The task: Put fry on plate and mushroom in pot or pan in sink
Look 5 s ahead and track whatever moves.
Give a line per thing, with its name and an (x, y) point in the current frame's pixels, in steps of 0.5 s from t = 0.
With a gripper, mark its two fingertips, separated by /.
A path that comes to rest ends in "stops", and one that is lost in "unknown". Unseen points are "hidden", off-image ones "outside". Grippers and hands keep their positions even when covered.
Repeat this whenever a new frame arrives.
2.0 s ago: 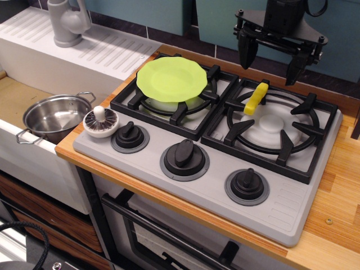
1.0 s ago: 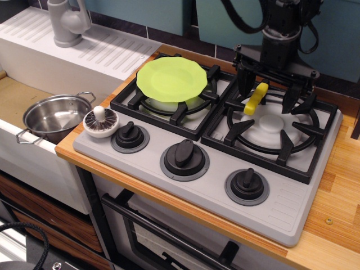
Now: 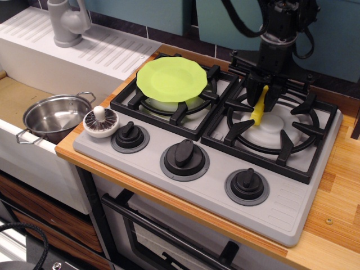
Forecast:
yellow toy fry: (259, 105) (262, 102) (266, 103) (263, 74) (227, 43) (204, 44) (190, 59) (179, 60) (177, 64) (180, 70) (181, 71)
black robot gripper: (252, 106)/(268, 111) (255, 104)/(270, 109) (259, 104)/(274, 110) (256, 73)/(271, 79) (220, 42)/(232, 47) (196, 42)/(207, 46) (182, 56)/(192, 62) (169, 55)/(180, 61) (162, 49)/(176, 57) (156, 47)/(184, 63) (161, 38)/(189, 55)

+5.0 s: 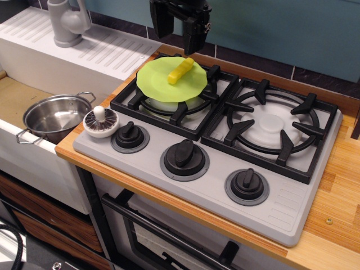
white toy mushroom: (101, 122) (101, 122) (101, 122) (101, 122) (101, 122) (101, 122) (100, 122) (101, 122) (98, 121) (98, 117) (96, 110)
black robot gripper: (161, 38)/(189, 55) (136, 39)/(165, 57) (94, 40)/(124, 61) (74, 59)/(107, 80) (53, 78)/(89, 100) (57, 91)/(93, 112) (65, 102)/(102, 121) (72, 112)/(109, 131) (80, 118)/(114, 133) (81, 115)/(115, 129) (80, 108)/(111, 122)

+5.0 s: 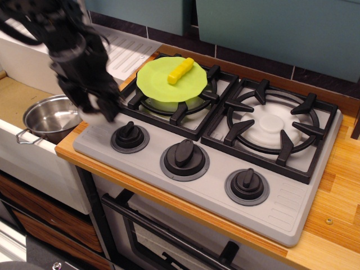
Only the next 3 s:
white toy mushroom: (96, 110) (64, 82) (53, 87) (65, 103) (69, 114) stops
black robot gripper: (80, 108)/(111, 122) (52, 82)/(77, 95) (43, 86)/(65, 98) (42, 89)/(66, 102) (39, 84)/(65, 97) (19, 51)/(48, 66) outside

